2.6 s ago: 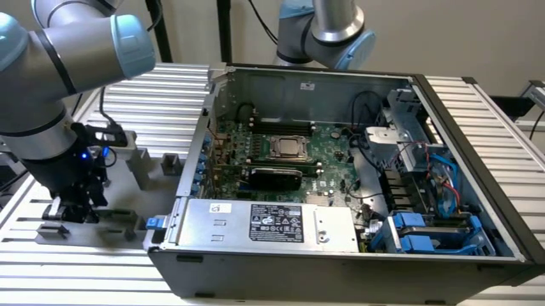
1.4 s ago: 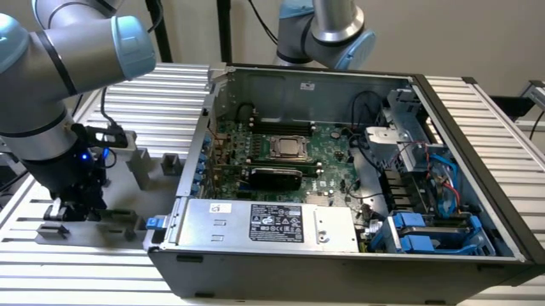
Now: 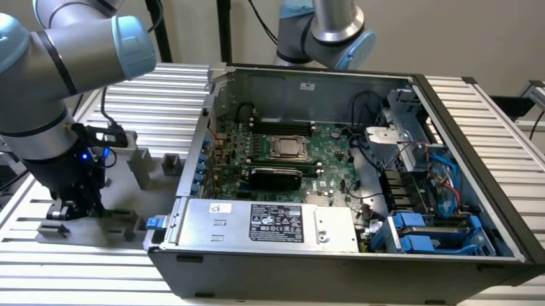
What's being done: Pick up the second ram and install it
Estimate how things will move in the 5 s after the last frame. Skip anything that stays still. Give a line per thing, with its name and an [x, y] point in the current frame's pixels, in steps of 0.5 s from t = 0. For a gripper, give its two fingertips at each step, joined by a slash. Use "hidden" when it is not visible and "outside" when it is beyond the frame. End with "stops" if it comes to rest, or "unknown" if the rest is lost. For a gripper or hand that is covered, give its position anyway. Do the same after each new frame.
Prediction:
green RAM stick: [93, 215] [93, 215] [92, 214] [91, 212] [87, 207] [82, 201] [75, 192] [71, 183] [72, 173] [73, 163] [73, 153]
black robot gripper: [96, 216]/[98, 212] [96, 216]/[98, 212] [96, 215]/[98, 212] [95, 213]/[97, 210] [91, 208]/[93, 205] [87, 202]/[89, 199] [82, 194]/[83, 190] [79, 185]/[80, 181] [79, 175]/[81, 172] [80, 166]/[82, 162] [80, 157]/[83, 152]

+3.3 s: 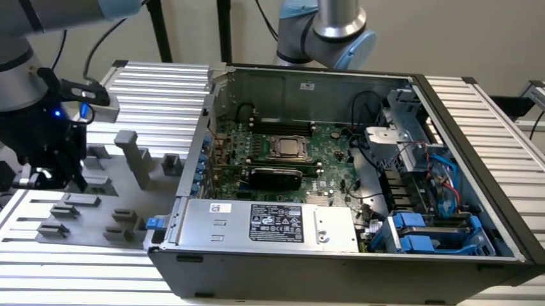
green RAM stick: [71, 187] [71, 177] [72, 167] [73, 157] [74, 148] [82, 138] [94, 129] [107, 120] [120, 114] [133, 110] [145, 106]
black robot gripper: [78, 189]/[80, 185] [79, 179]/[81, 176] [79, 170]/[82, 166] [80, 160]/[82, 156] [81, 151]/[83, 147] [88, 142]/[90, 137] [100, 133]/[102, 128] [111, 123]/[114, 119] [125, 117]/[127, 113] [138, 113]/[139, 109] [150, 110]/[151, 105]

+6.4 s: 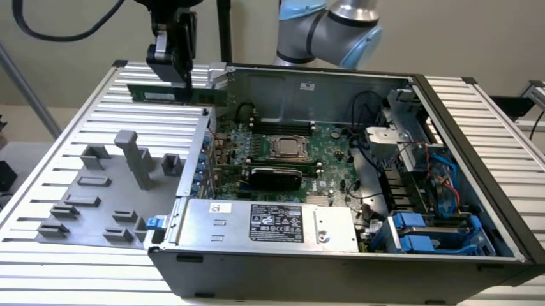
green RAM stick: [178, 95] [195, 94] [212, 94] [228, 93] [245, 92] [258, 92] [270, 91] [279, 91] [283, 89] [287, 88] [289, 89]
black robot gripper: [183, 99]/[185, 94] [200, 98]/[201, 93] [217, 97]/[218, 92] [234, 96]/[235, 91] [250, 95]/[251, 90] [263, 94]/[264, 90] [275, 94]/[276, 89] [284, 93]/[285, 89] [288, 92]/[289, 88] [292, 91]/[293, 87] [294, 91]/[295, 87]

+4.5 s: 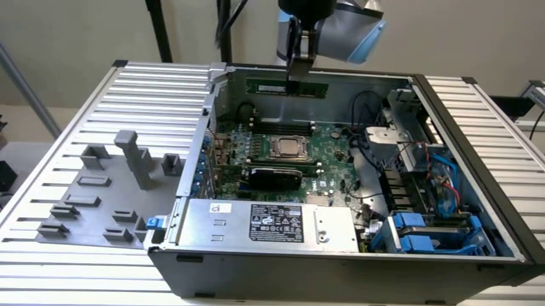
green RAM stick: [287, 88] [289, 89] [291, 89] [293, 89] [294, 90] [294, 92] [293, 95] [292, 99] [291, 104] [290, 108] [289, 112]
black robot gripper: [292, 91]/[293, 87] [294, 91]/[295, 87] [296, 91]/[297, 87] [298, 92]/[299, 87] [299, 93]/[300, 89] [299, 94]/[300, 90] [298, 98]/[299, 93] [297, 102]/[298, 98] [296, 106]/[297, 102] [295, 110]/[296, 106] [294, 114]/[295, 110]

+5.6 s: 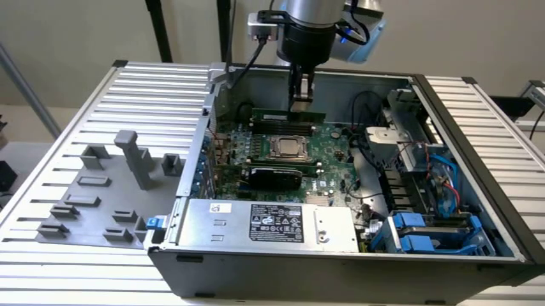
green RAM stick: [288, 116] [287, 120] [287, 124] [287, 127] [286, 131] [286, 136] [286, 141] [285, 145] [284, 149] [284, 152] [284, 154]
black robot gripper: [293, 118]/[294, 114] [293, 122]/[293, 118] [292, 125]/[293, 121] [292, 129]/[293, 125] [291, 133]/[292, 129] [291, 138]/[292, 133] [291, 143]/[291, 138] [290, 147]/[291, 142] [290, 150]/[290, 146] [290, 153]/[290, 149] [290, 155]/[290, 151]

